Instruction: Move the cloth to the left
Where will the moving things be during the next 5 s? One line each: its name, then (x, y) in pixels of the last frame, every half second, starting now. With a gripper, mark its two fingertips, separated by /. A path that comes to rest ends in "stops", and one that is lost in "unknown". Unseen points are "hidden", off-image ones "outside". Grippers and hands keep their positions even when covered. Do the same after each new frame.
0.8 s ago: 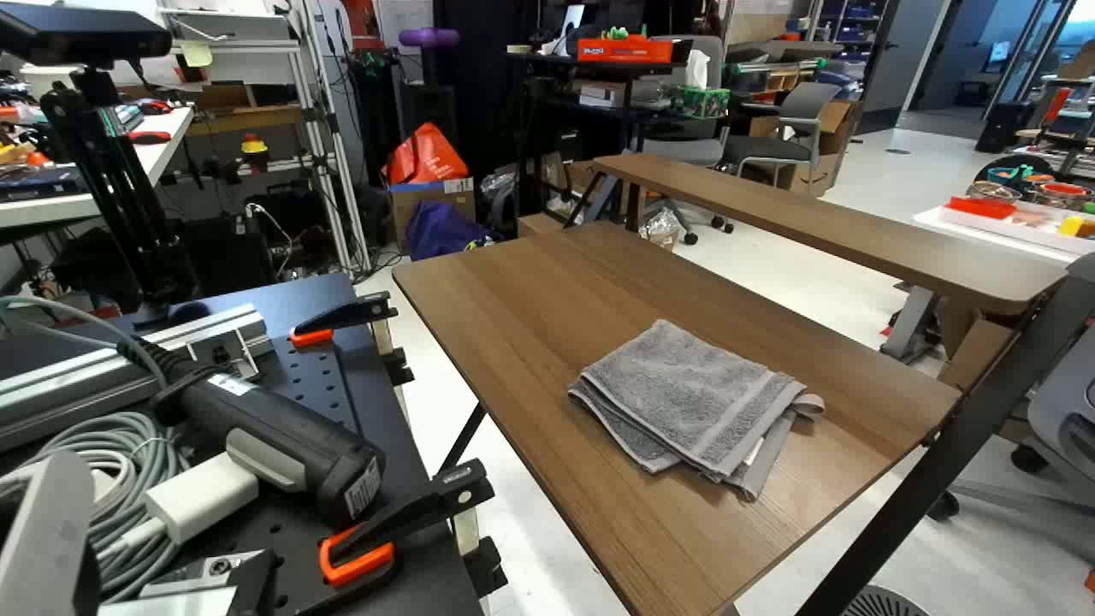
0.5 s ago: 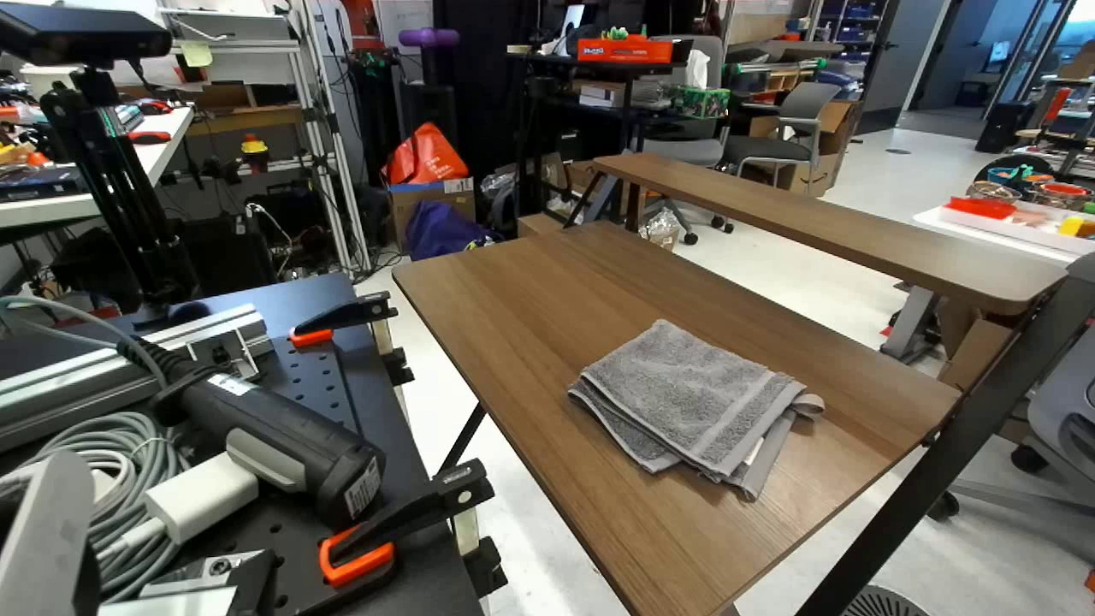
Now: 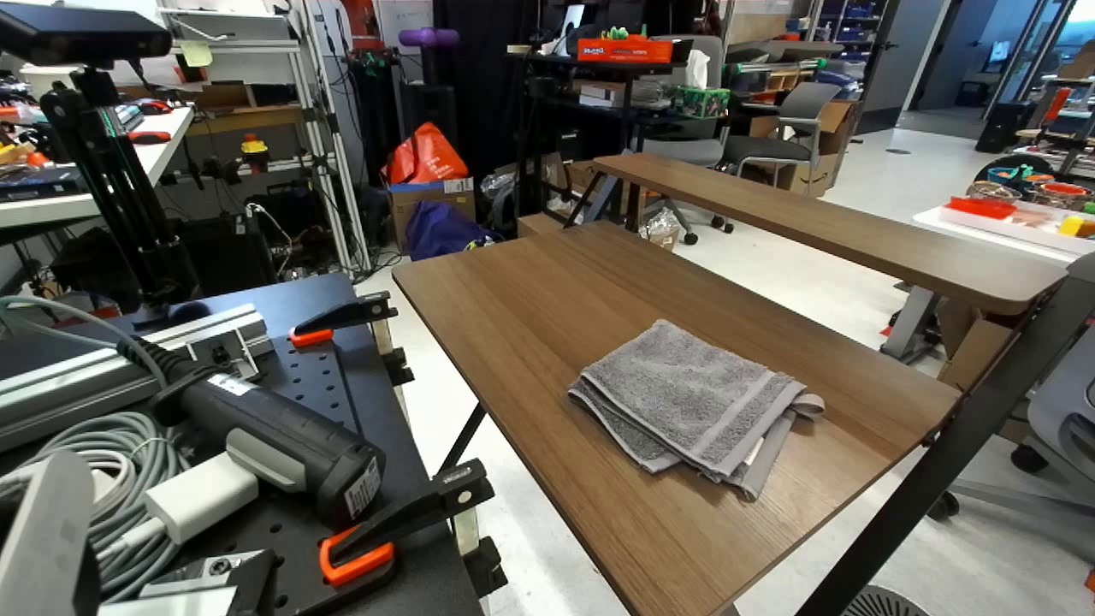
gripper: outside outside outside outside outside outside outside (567, 62)/(532, 43) (664, 238)/(634, 182) (693, 352)/(665, 292) (687, 404)/(664, 344)

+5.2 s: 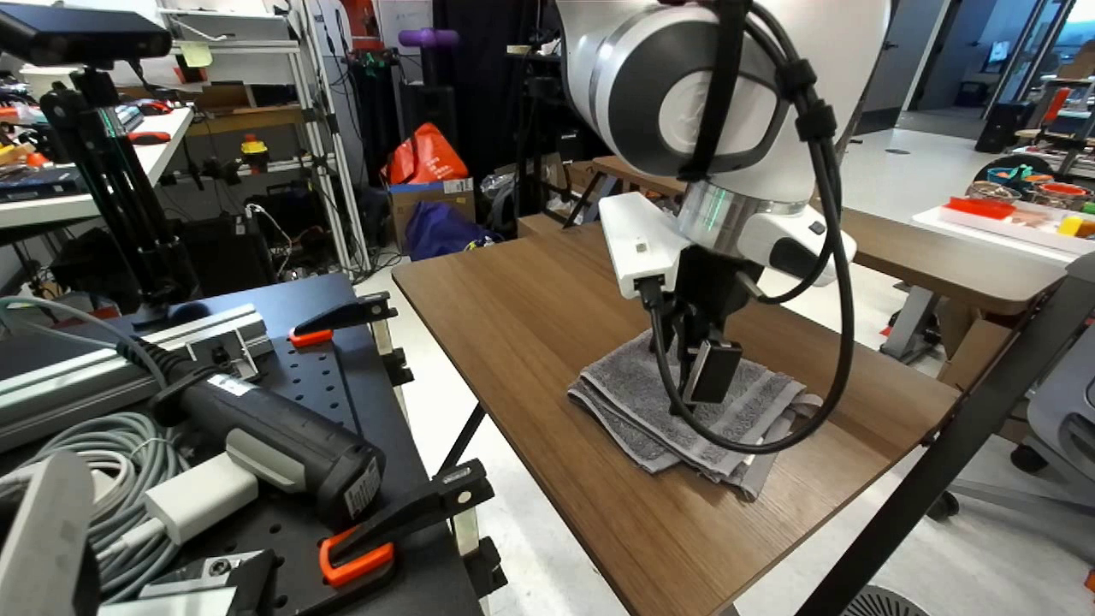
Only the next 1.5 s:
folded gray cloth: (693, 406) (665, 370) (614, 327) (597, 313)
gripper: (678, 412)/(657, 354) (657, 385)/(634, 338) (606, 336)/(580, 302) (598, 289)/(568, 260)

